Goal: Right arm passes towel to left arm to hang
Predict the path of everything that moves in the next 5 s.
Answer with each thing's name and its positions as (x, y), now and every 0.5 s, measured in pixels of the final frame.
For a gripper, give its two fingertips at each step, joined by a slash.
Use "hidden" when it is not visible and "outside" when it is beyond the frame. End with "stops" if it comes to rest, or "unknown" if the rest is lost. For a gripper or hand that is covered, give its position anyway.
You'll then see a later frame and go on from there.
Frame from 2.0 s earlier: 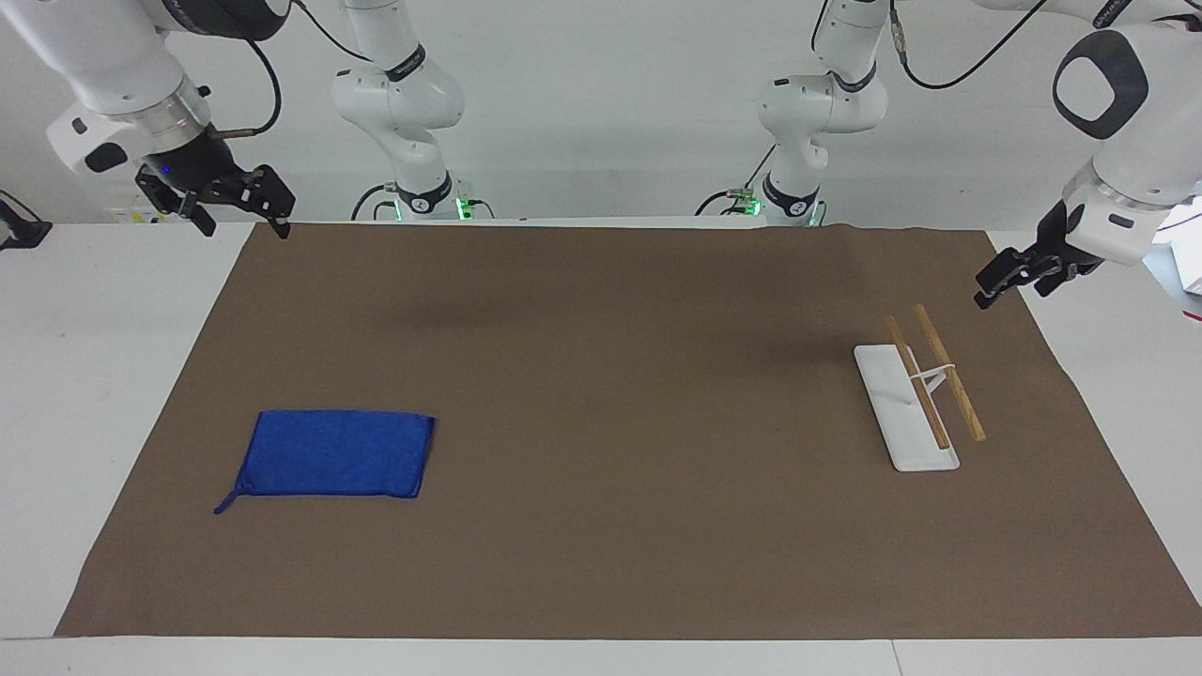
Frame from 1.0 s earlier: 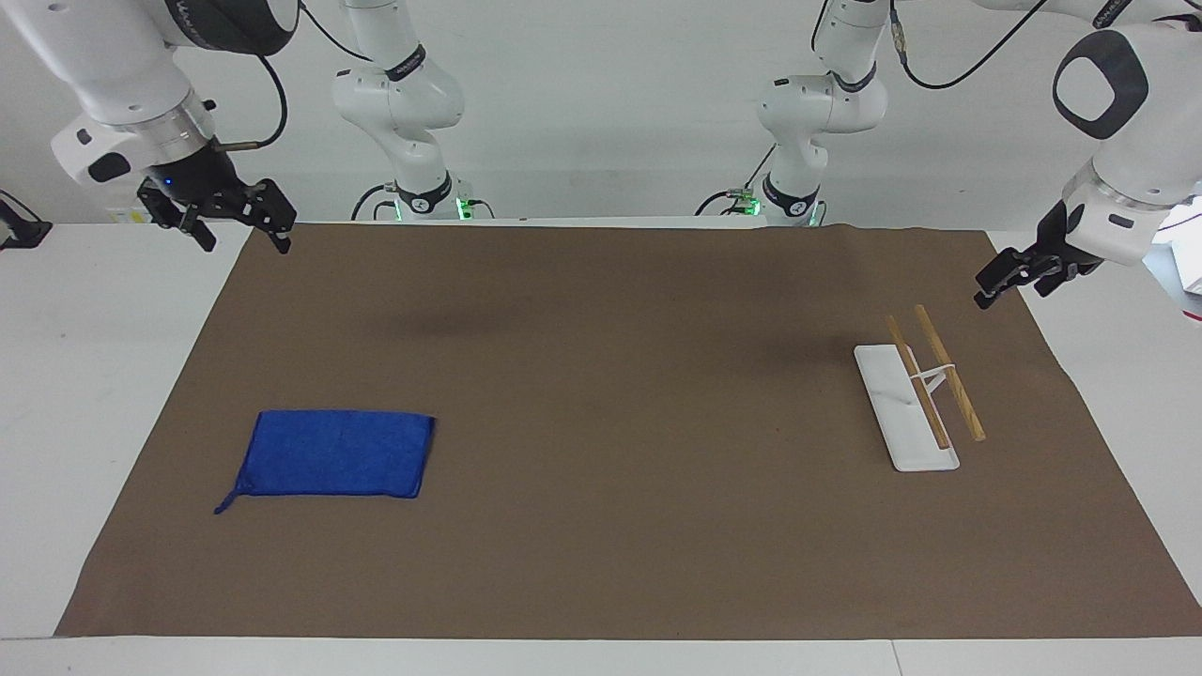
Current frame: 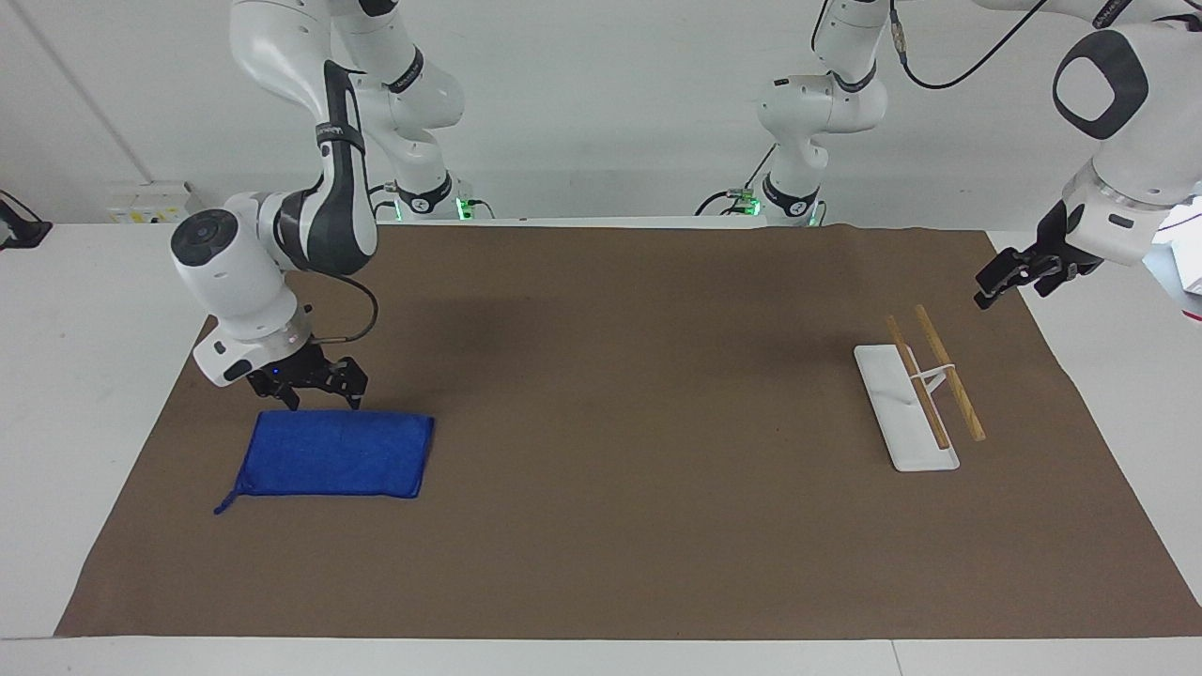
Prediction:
blue towel: (334, 454) (334, 454) (334, 454) (334, 454) (342, 449) (352, 436) (409, 385) (538, 334) (628, 306) (648, 296) (648, 295)
robot's left gripper: (985, 304)/(1041, 292) (985, 304)/(1041, 292) (985, 304)/(1041, 292) (985, 304)/(1041, 292) (985, 304)/(1041, 292) (985, 304)/(1041, 292) (985, 303)/(1041, 292) (912, 307)/(963, 291) (787, 321)/(804, 281) (715, 305)/(723, 276) (703, 307)/(711, 281)
robot's right gripper: (296, 405)/(353, 404) (310, 429)/(364, 422) (317, 433)/(365, 426) (322, 434)/(363, 428) (340, 432)/(347, 431) (332, 410)/(340, 409) (393, 355)/(400, 354) (525, 303)/(530, 304) (624, 278)/(629, 280) (636, 272)/(641, 275) (639, 271)/(643, 274)

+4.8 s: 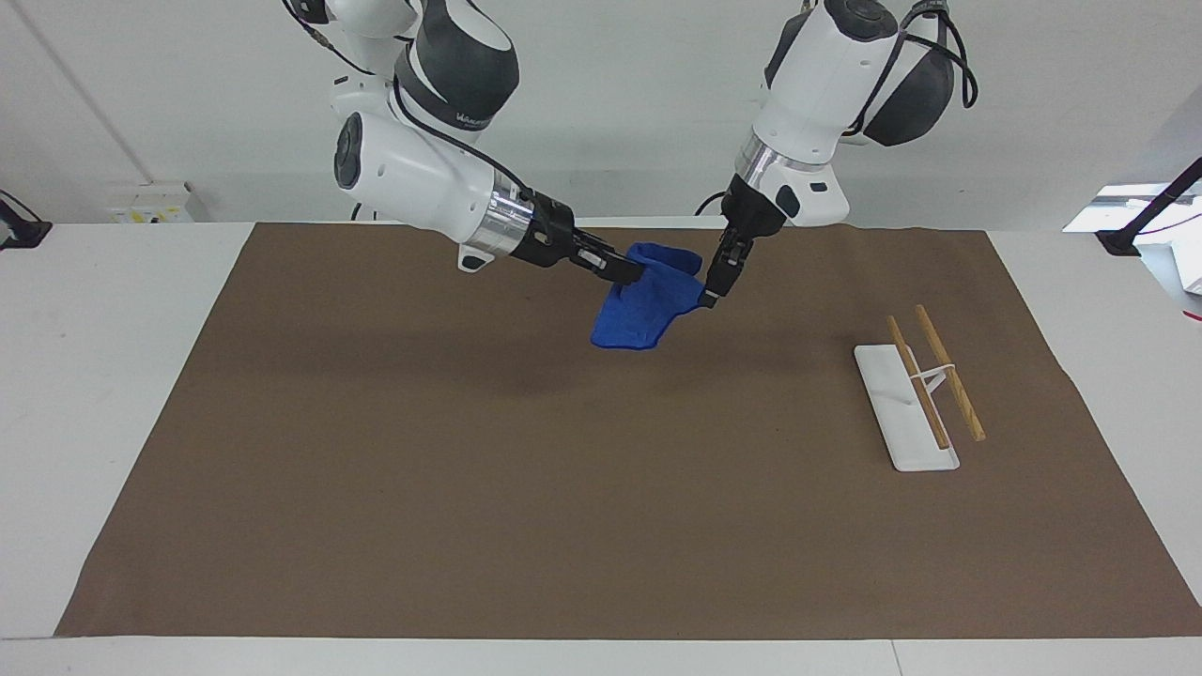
blue towel: (648, 295) (648, 295) (655, 300) (709, 331) (802, 376) (870, 377) (924, 377) (950, 376) (968, 378) (960, 386) (952, 391)
robot's left gripper: (707, 305)/(715, 279) (692, 307)/(700, 285) (703, 300)/(704, 299) (734, 303)/(735, 302) (861, 329)/(861, 328) (947, 346)/(948, 345) (1006, 343)/(1007, 342) (1055, 343)/(1055, 343) (1089, 355)/(1090, 354) (1060, 365)/(1060, 364) (1056, 371)/(1057, 370)
robot's right gripper: (639, 271)/(643, 274) (639, 271)/(643, 274) (639, 272)/(643, 275) (605, 282)/(632, 293) (469, 348)/(530, 352) (331, 273)/(400, 279) (257, 190)/(332, 195) (240, 207)/(311, 209) (230, 212)/(301, 215) stops

